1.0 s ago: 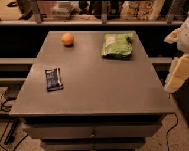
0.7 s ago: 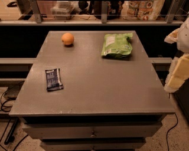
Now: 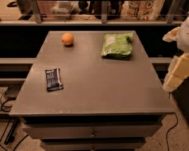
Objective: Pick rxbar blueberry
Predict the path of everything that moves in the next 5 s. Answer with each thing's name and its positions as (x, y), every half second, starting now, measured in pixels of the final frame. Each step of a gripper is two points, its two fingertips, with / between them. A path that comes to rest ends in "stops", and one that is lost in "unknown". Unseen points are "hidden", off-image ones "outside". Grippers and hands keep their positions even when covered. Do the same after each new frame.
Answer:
robot gripper: (167, 89)/(164, 39) (150, 88)/(147, 40) (150, 87)/(146, 40) (137, 86)/(135, 40) (122, 87)/(121, 42) (106, 88)/(106, 46) (88, 86)/(91, 47) (85, 86)/(89, 48) (74, 86)/(79, 49) (67, 87)/(70, 51) (59, 88)/(62, 54)

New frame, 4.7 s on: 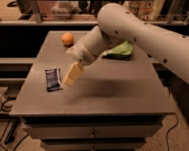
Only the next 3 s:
dark blue snack bar: (54, 80) (54, 80) (54, 80) (54, 80) (54, 80) (56, 79) (59, 75)
robot gripper: (64, 87)/(67, 52) (57, 89)/(60, 55) (53, 91)/(56, 59) (51, 92)/(54, 62) (50, 90)/(53, 66) (51, 87)/(54, 67) (55, 82)/(57, 64)

